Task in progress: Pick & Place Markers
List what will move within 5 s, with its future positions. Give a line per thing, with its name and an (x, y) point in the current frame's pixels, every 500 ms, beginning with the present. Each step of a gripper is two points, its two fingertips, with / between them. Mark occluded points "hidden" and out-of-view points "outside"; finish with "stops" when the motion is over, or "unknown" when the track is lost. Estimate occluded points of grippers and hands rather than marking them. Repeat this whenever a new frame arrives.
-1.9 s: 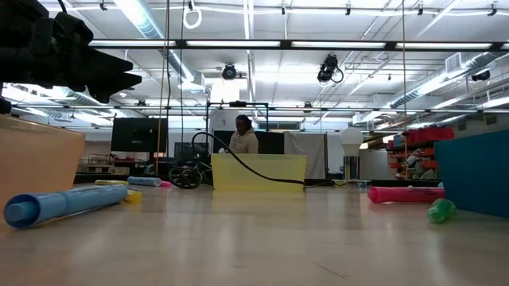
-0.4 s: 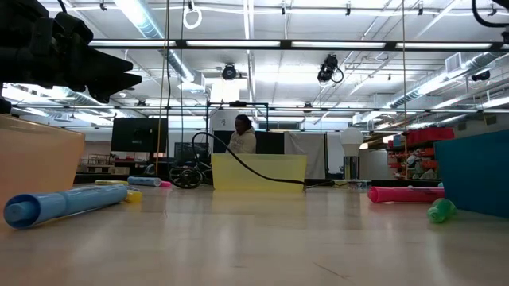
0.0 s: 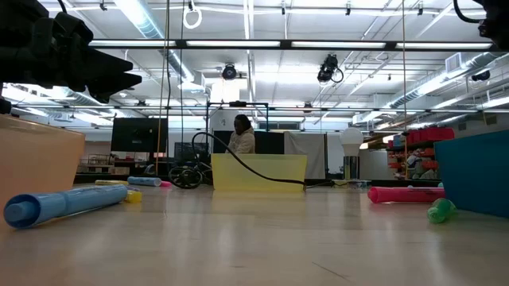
pink marker: (409, 195) (409, 195) (409, 195) (409, 195) (409, 195) (409, 195) (409, 195) (409, 195) (409, 195) (409, 195) (403, 179)
robot's right gripper: outside outside outside outside outside/(501, 82) (451, 56)/(433, 72) (415, 57)/(394, 70) (398, 92)/(379, 101) (405, 141)/(383, 144) (395, 192)/(373, 189) (387, 196)/(381, 196)

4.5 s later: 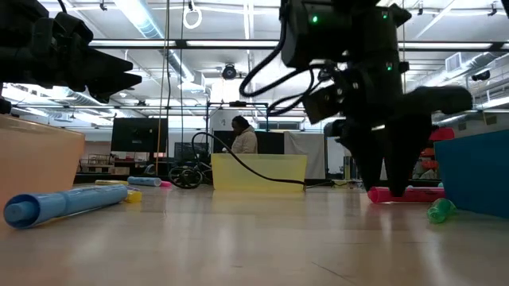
pink marker: (409, 195) (403, 179) (397, 163) (387, 141) (360, 103) (346, 102) (337, 107) (321, 109) (294, 109) (286, 118) (282, 128)
robot's right gripper: (395, 192)/(373, 189) (387, 196)/(381, 196) (384, 184)/(382, 184) (368, 139)/(365, 139) (327, 97)/(325, 98) (319, 97)/(318, 98) (311, 104)/(311, 105) (293, 100)/(293, 101) (276, 101)/(277, 102) (271, 111)/(273, 111) (277, 120)/(279, 121)

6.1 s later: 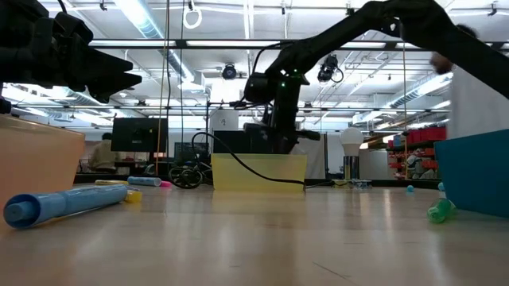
robot's right gripper: (277, 164)/(279, 164) (272, 164)/(285, 165) (260, 143)/(277, 147) (261, 123)/(277, 129) (287, 121)/(304, 127) (331, 125)/(350, 131) (365, 125)/(385, 130) (407, 142)/(430, 144) (440, 153)/(467, 154) (447, 155)/(469, 156) (447, 168)/(469, 166)

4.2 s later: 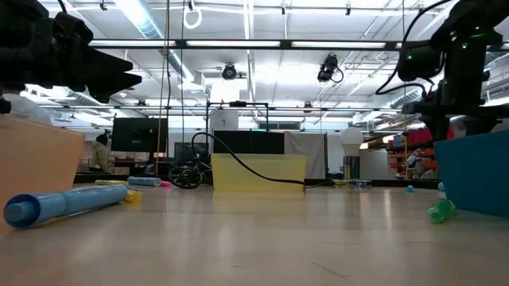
thick teal marker: (449, 188) (449, 188) (449, 188) hidden (448, 188) hidden (416, 133) (391, 128) (364, 123) (331, 114) (301, 112)
robot's right gripper: (441, 154)/(467, 155) (450, 160)/(473, 159) (444, 172)/(465, 171) (448, 185)/(470, 184) (453, 192)/(466, 192) (456, 173)/(460, 173) (417, 138)/(421, 138) (384, 127)/(387, 128) (361, 124)/(364, 125) (327, 115)/(330, 115) (297, 111)/(300, 113)

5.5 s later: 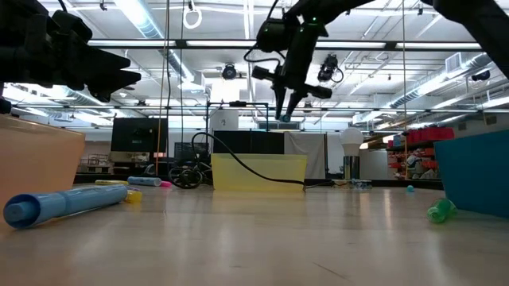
robot's right gripper: (280, 118)/(283, 119) (278, 144)/(281, 144) (276, 168)/(279, 169) (272, 169)/(282, 170) (254, 148)/(273, 154) (254, 121)/(271, 130) (282, 119)/(293, 127) (313, 122)/(323, 130) (321, 123)/(336, 133) (334, 118)/(353, 128) (352, 125)/(374, 132)

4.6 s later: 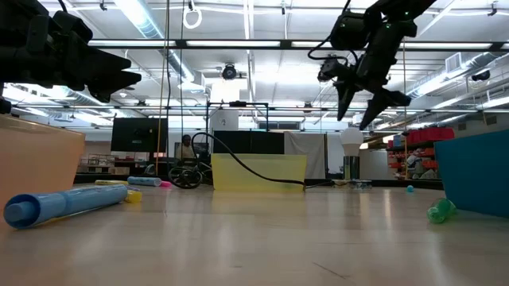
thin teal marker: (410, 188) (410, 188) (410, 188) (410, 188) (410, 188) (410, 188) (410, 188) (407, 184) (402, 176) (397, 168) (387, 153)
robot's right gripper: (340, 120)/(360, 128) (354, 126)/(377, 132) (377, 133)/(402, 135) (395, 136)/(420, 135) (397, 141)/(423, 140) (398, 162)/(424, 162) (399, 180)/(425, 180) (400, 188)/(420, 188) (408, 187)/(408, 187) (397, 170)/(398, 170) (386, 152)/(387, 152)

